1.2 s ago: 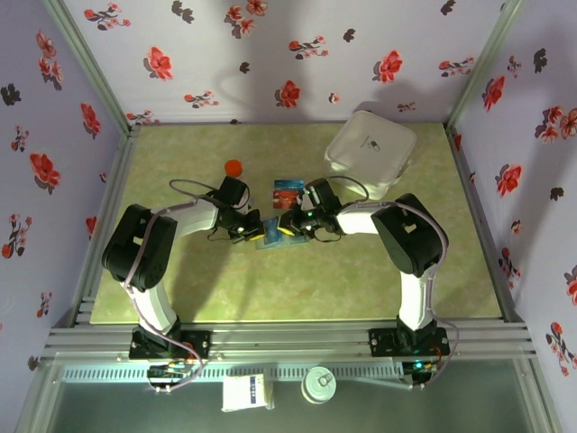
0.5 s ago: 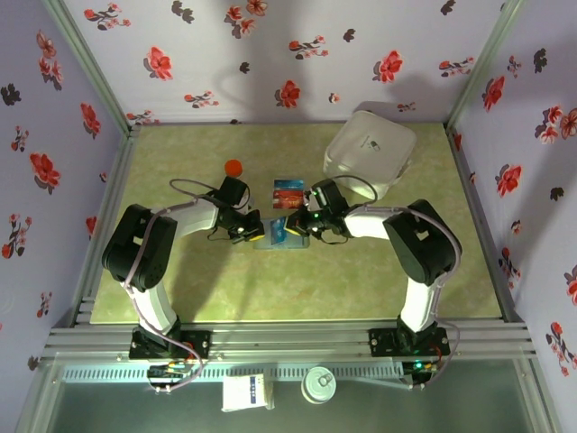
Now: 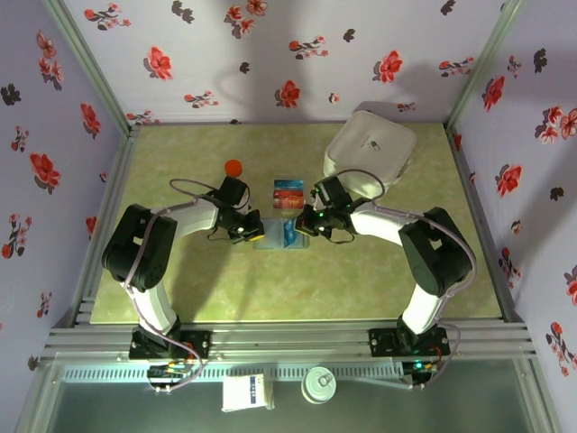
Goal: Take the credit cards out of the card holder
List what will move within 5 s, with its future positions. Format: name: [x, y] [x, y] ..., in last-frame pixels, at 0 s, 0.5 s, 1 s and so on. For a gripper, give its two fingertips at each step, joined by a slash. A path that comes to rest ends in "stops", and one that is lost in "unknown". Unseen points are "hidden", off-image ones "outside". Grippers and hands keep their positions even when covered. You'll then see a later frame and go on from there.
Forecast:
blue credit card: [289, 233] [286, 227] [285, 229] [284, 231] [283, 233] [284, 224] [285, 216] [294, 204] [296, 185] [293, 178] [289, 181]
robot's left gripper: [263, 235]/[263, 235] [264, 235]/[264, 235] [264, 235]/[264, 235] [264, 235]/[264, 235] [264, 236]/[264, 236] [264, 235]/[264, 235] [263, 234]/[263, 234] [258, 228]/[258, 228] [252, 230]/[252, 230] stops
robot's right gripper: [297, 228]/[297, 228] [292, 222]/[292, 222] [292, 226]/[292, 226] [289, 227]/[291, 227] [288, 228]/[289, 229] [289, 227]/[289, 227] [286, 213]/[286, 213] [295, 203]/[295, 203] [297, 180]/[297, 180] [292, 172]/[292, 172] [288, 177]/[288, 176]

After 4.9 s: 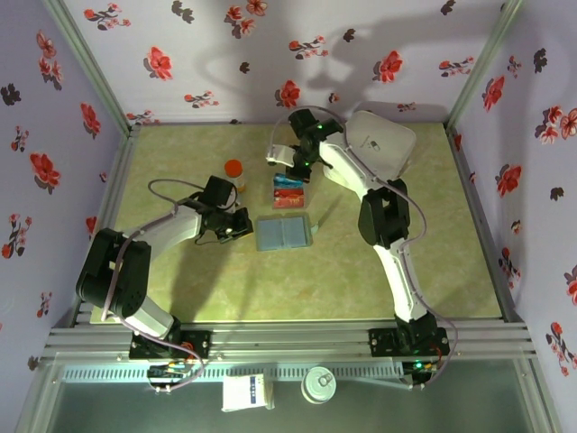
robot's left gripper: [251, 231]/[251, 231] [250, 233]/[250, 233] [254, 232]/[254, 232] [258, 238]/[258, 238] [257, 238]/[257, 238] [257, 238]/[257, 238] [249, 226]/[253, 225] [196, 204]/[225, 196] [152, 215]/[185, 210] [150, 213]/[182, 208] [156, 205]/[187, 201]
robot's right gripper: [288, 177]/[288, 177] [290, 177]/[290, 174] [286, 181]/[289, 176] [274, 213]/[278, 212] [266, 230]/[270, 229] [271, 234]/[274, 234] [278, 225]/[291, 223] [329, 202]/[361, 200] [378, 212]/[411, 213] [387, 199]/[419, 203] [388, 199]/[418, 204]

